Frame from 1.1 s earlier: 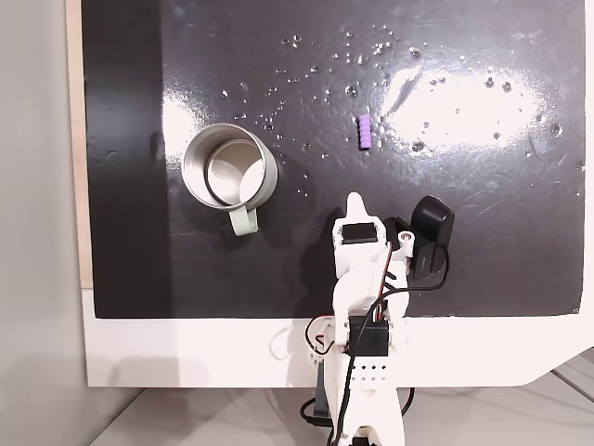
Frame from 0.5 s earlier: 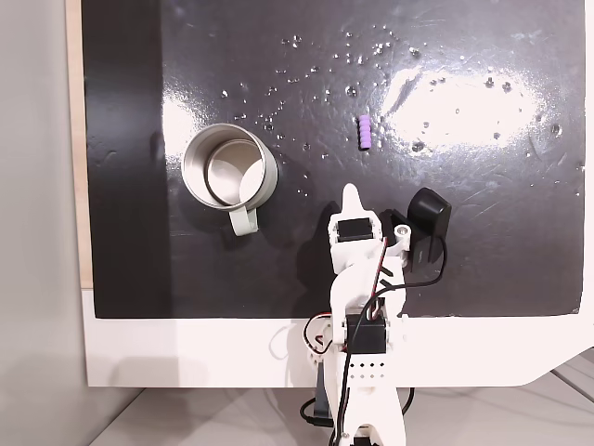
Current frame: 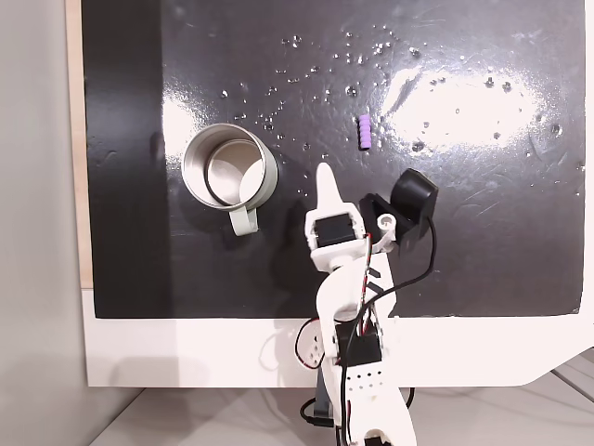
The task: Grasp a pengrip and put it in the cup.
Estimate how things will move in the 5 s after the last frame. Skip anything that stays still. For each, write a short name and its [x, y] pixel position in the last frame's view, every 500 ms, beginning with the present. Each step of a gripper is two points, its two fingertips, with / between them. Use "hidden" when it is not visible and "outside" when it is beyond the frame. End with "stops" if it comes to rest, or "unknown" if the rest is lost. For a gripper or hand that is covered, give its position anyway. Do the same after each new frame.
gripper: [328, 169]/[328, 169] [314, 115]/[314, 115] [362, 88]/[362, 88] [376, 106]/[376, 105] [384, 120]/[369, 109] [379, 140]/[357, 129] [378, 136]/[376, 135] [388, 114]/[388, 114] [357, 120]/[356, 120] [258, 158]/[257, 158] [228, 164]/[227, 164]

